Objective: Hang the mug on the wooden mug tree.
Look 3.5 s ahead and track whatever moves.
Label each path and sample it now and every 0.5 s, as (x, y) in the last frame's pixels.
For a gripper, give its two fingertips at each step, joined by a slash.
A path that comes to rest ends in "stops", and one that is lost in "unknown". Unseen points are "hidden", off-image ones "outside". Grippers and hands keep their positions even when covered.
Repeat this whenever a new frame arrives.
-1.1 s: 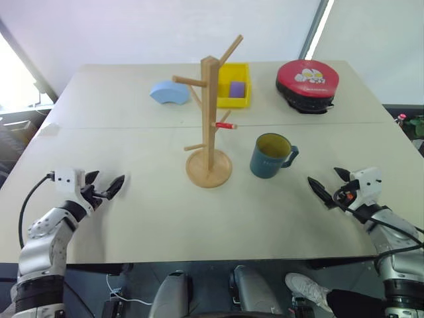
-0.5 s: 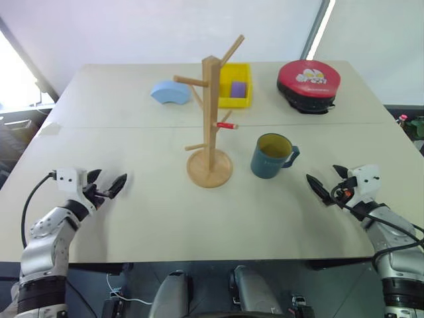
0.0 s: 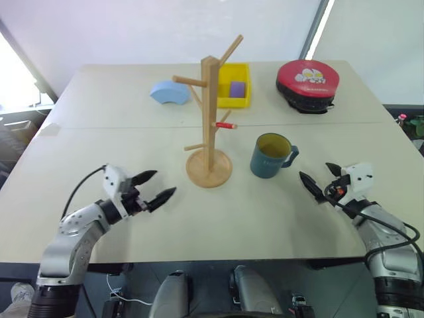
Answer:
teal mug with yellow interior: (272, 156) (270, 154) (267, 153) (265, 153) (248, 153) (230, 152) (216, 150) (220, 149)
left gripper: (158, 171)/(176, 187) (193, 175)/(209, 198) (195, 175)/(211, 200) (195, 175)/(211, 199) (182, 161)/(198, 184) (168, 148)/(185, 169) (163, 139)/(181, 161) (151, 134)/(171, 152)
right gripper: (299, 171)/(325, 163) (281, 160)/(306, 151) (279, 157)/(300, 149) (278, 156)/(284, 152) (262, 146)/(267, 141) (246, 137)/(250, 130) (232, 132)/(235, 126) (242, 132)/(255, 116)

